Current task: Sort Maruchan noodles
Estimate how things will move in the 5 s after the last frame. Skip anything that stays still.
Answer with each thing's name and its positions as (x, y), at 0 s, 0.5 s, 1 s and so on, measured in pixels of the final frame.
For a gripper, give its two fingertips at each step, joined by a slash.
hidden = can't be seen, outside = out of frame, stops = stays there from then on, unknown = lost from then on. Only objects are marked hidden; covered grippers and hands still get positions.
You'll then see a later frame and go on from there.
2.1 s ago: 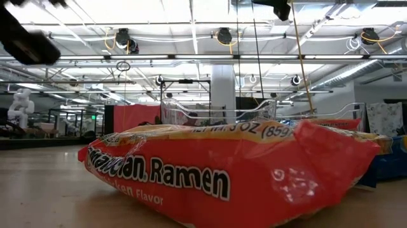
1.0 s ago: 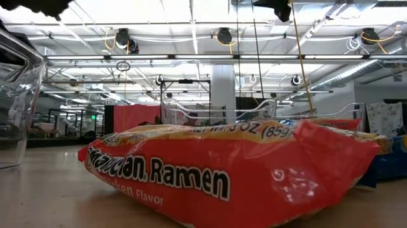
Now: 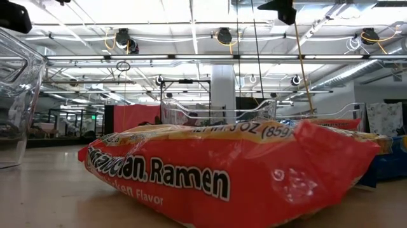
blue and yellow soy sauce ramen packet: (353, 155) (353, 155) (353, 155) (353, 155) (353, 155) (353, 155) (348, 154) (342, 154) (344, 151) (347, 154) (347, 158)
robot's left gripper: outside (2, 22)/outside (67, 21)/outside (73, 18)/outside (75, 20)/outside (73, 19)/outside (78, 21)/outside (85, 25)/outside (87, 25)/outside (89, 27)/outside (94, 30)/outside
robot's right gripper: outside/(258, 7) outside outside/(283, 14) (286, 31)/(308, 50) (280, 81)/(302, 94) (297, 102)/(312, 119) (310, 113)/(327, 139) (293, 118)/(306, 146) (292, 103)/(298, 127) (290, 116)/(291, 120) (286, 113)/(287, 116)

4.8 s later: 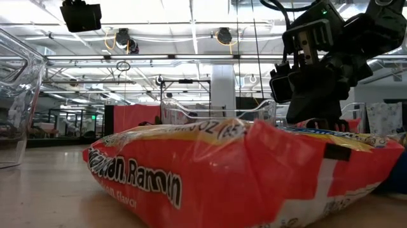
red chicken ramen packet: (237, 174) (237, 174) (237, 174) (234, 174) (221, 175) stops
blue and yellow soy sauce ramen packet: (347, 158) (347, 158) (347, 159) (345, 159) (329, 149) (296, 113) (292, 109) (294, 110) (295, 110) (297, 112) (299, 111)
robot's left gripper: (93, 29)/outside (95, 30)/outside (103, 35)/outside (114, 41)/(108, 11) (114, 43)/(111, 13) (148, 33)/(150, 3) (187, 50)/(189, 19) (218, 68)/(219, 39) (232, 99)/(234, 73) (258, 106)/(259, 83) (264, 112)/(264, 98)
robot's right gripper: (289, 119)/(289, 119) (299, 113)/(309, 130) (324, 124)/(332, 143) (317, 134)/(322, 146) (292, 130)/(292, 130) (277, 81)/(277, 81) (276, 75)/(276, 75) (274, 79)/(274, 79) (280, 76)/(280, 76) (280, 78)/(280, 78) (275, 81)/(275, 81)

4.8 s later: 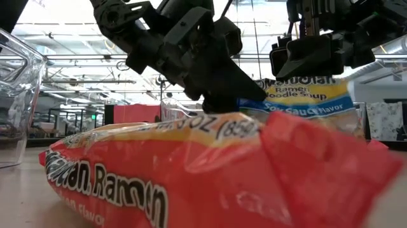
blue and yellow soy sauce ramen packet: (299, 114) (300, 106) (289, 102) (270, 136) (279, 138) (288, 139) (289, 139) (287, 139) (305, 141) hidden hidden
robot's left gripper: (264, 116)/(264, 96) (264, 111)/(264, 102) (263, 73)/(263, 62) (246, 31)/(246, 20) (221, 28)/(221, 18) (210, 48)/(210, 39) (205, 52)/(205, 42) (202, 52)/(202, 41) (202, 52)/(202, 42) (195, 62)/(196, 53) (191, 59)/(192, 48)
robot's right gripper: (278, 80)/(278, 80) (275, 80)/(275, 80) (252, 40)/(252, 45) (270, 29)/(271, 35) (278, 37)/(279, 43) (300, 65)/(302, 74) (312, 91)/(319, 121) (300, 114)/(308, 148) (289, 120)/(290, 133) (288, 125)/(289, 125) (310, 126)/(318, 145)

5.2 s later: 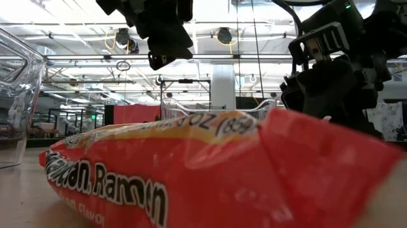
red chicken ramen packet: (221, 174) (218, 172) (214, 176) (213, 177) (213, 177) (213, 178) (213, 178) (213, 179) (210, 179) (207, 180) (207, 180)
blue and yellow soy sauce ramen packet: hidden hidden hidden hidden (237, 132) (233, 129) (229, 127) (226, 125) (223, 111) (220, 98) (223, 133)
robot's left gripper: (190, 57)/(190, 47) (190, 58)/(190, 47) (184, 76)/(186, 66) (180, 94)/(181, 76) (183, 115)/(184, 83) (197, 135)/(196, 103) (208, 128)/(204, 104) (210, 119)/(208, 106) (214, 87)/(211, 76) (220, 56)/(218, 46) (210, 61)/(210, 53)
robot's right gripper: (307, 127)/(321, 153) (322, 154)/(324, 160) (276, 126)/(276, 126) (267, 111)/(267, 111) (262, 109)/(262, 109) (251, 98)/(251, 98) (251, 100)/(251, 100) (245, 98)/(245, 99) (236, 73)/(237, 82) (242, 65)/(243, 72) (259, 34)/(260, 41)

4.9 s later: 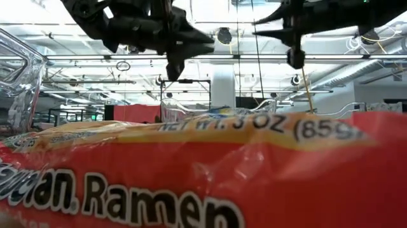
blue and yellow soy sauce ramen packet: (223, 133) (223, 134) (223, 134) (223, 134) (214, 130) (204, 125) (194, 100) (193, 54) (208, 34) (227, 23) (242, 96)
robot's left gripper: (214, 48)/(214, 41) (192, 85)/(193, 77) (166, 117)/(168, 101) (155, 124)/(154, 109) (167, 131)/(165, 122) (168, 130)/(167, 123) (156, 111)/(159, 99) (149, 84)/(153, 72) (150, 85)/(157, 74) (148, 87)/(158, 76) (147, 87)/(158, 78)
robot's right gripper: (252, 26)/(253, 33) (269, 65)/(272, 73) (252, 91)/(257, 100) (239, 107)/(255, 127) (220, 111)/(235, 135) (218, 117)/(224, 128) (212, 97)/(215, 105) (211, 59)/(212, 66) (228, 41)/(229, 47) (238, 27)/(238, 32) (229, 24)/(229, 28)

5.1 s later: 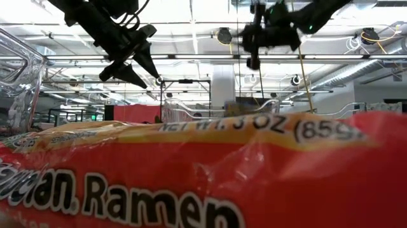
robot's left gripper: (147, 87)/(158, 78) (150, 87)/(161, 77) (153, 91)/(162, 82) (154, 90)/(162, 79) (155, 88)/(163, 75) (146, 92)/(152, 80) (136, 98)/(145, 86) (158, 73)/(169, 54) (159, 57)/(171, 34) (158, 51)/(169, 26) (155, 50)/(166, 24)
robot's right gripper: (228, 38)/(228, 41) (229, 37)/(229, 41) (248, 87)/(249, 89) (257, 111)/(258, 113) (247, 115)/(249, 116) (246, 75)/(248, 77) (270, 81)/(277, 88) (294, 93)/(306, 112) (300, 98)/(318, 125) (287, 108)/(306, 139) (290, 131)/(311, 158)

